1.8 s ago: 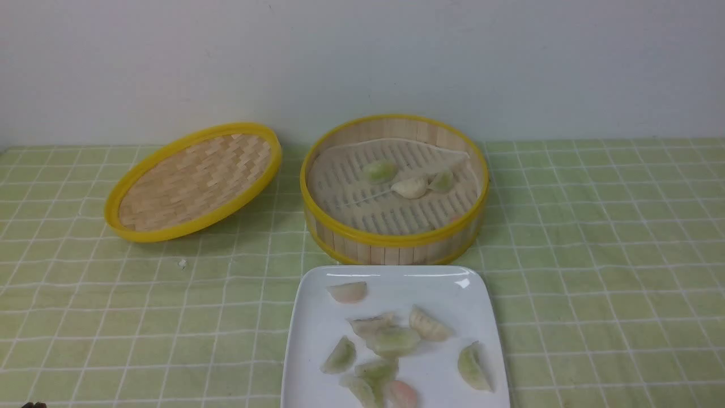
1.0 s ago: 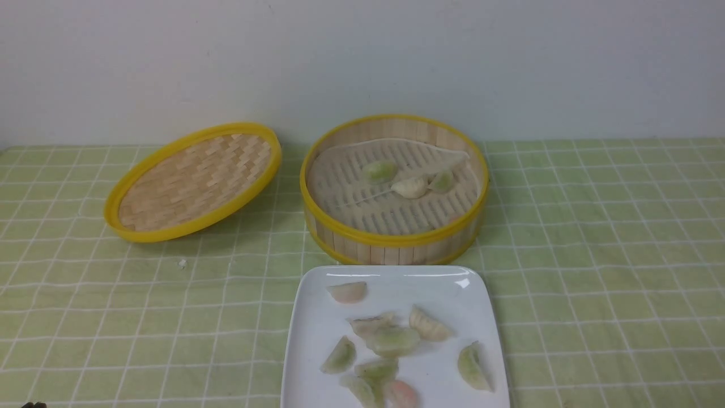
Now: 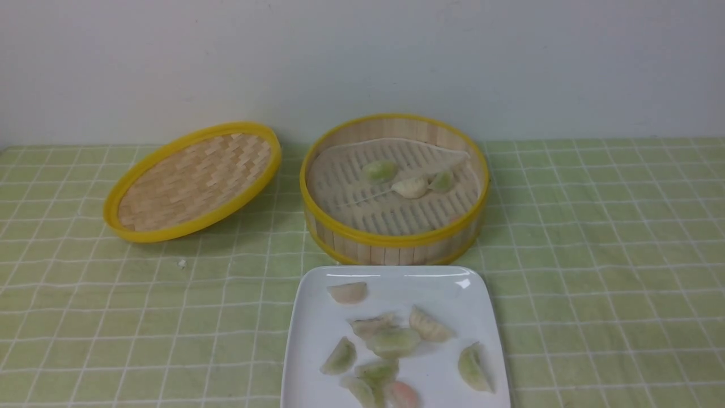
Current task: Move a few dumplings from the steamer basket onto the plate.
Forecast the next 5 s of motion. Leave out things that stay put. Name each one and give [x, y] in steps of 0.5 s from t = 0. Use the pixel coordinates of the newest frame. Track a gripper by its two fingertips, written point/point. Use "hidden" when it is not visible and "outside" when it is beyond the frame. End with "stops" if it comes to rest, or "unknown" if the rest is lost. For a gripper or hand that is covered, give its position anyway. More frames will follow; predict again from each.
small green dumpling: [443, 181] [443, 181] [443, 181] [443, 181] [441, 181] [439, 180] [435, 145] [442, 267] [445, 365] stops
robot's left gripper: outside [12, 225]/[12, 225] [106, 334]/[106, 334] [101, 338]/[101, 338] [98, 358]/[98, 358] [97, 367]/[97, 367] [97, 367]/[97, 367] [98, 365]/[98, 365] [126, 328]/[126, 328] [301, 192]/[301, 192] [373, 151]/[379, 154]
robot's right gripper: outside outside [583, 191]/[583, 191] [472, 142]/[479, 142] [433, 167]/[460, 162] [430, 176]/[444, 173] [430, 89]/[431, 89] [460, 262]/[461, 261] [444, 351]/[454, 347] [511, 235]/[520, 230] [680, 180]/[680, 180]

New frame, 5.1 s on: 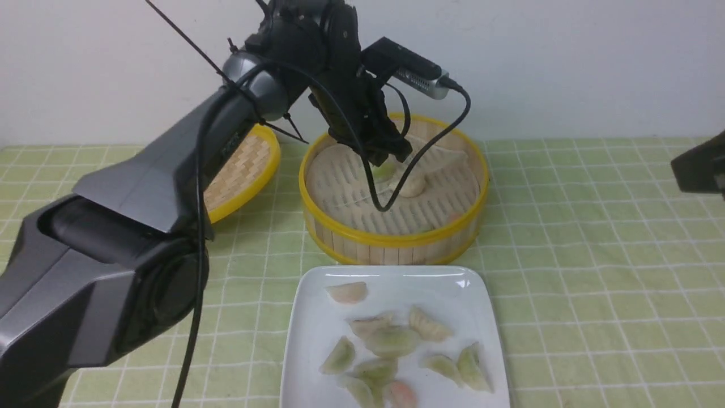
green dumpling: [379, 171] [379, 171] hidden hidden hidden hidden hidden [431, 284] stops
robot's left gripper: [371, 152]/[382, 159] [363, 150]/[385, 171] [365, 169]/[383, 187] [356, 135]/[367, 145] [350, 88]/[367, 95] [367, 291]/[373, 295] [364, 288]/[380, 300] [226, 233]/[226, 233] [108, 275]/[108, 275] [113, 289]/[113, 289] [103, 294]/[103, 294]
robot's right gripper: [691, 177]/[691, 177] [713, 173]/[713, 173] [711, 173]/[711, 173] [708, 174]/[708, 174] [695, 178]/[695, 178] [695, 178]/[695, 178] [678, 161]/[678, 161] [490, 115]/[491, 115] [422, 151]/[438, 144] [401, 186]/[427, 176] [400, 187]/[423, 179]

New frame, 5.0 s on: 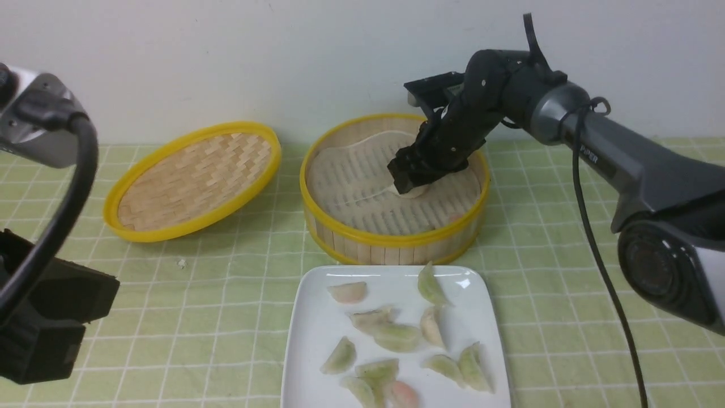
white dumpling: [409, 186] [434, 107] [461, 316] [442, 392] [424, 402] [418, 405] stops
robot's left gripper: [103, 294]/[103, 294] [103, 295]/[103, 295] [105, 292]/[105, 292] [109, 284]/[109, 284] [109, 284]/[109, 284] [109, 282]/[109, 282] [120, 260]/[120, 260] [3, 253]/[3, 253] outside outside outside
robot's right gripper: [400, 187]/[423, 179] [419, 86]/[446, 77] [456, 309]/[482, 294] [440, 384]/[466, 368] [464, 303]/[498, 283] outside outside outside stops

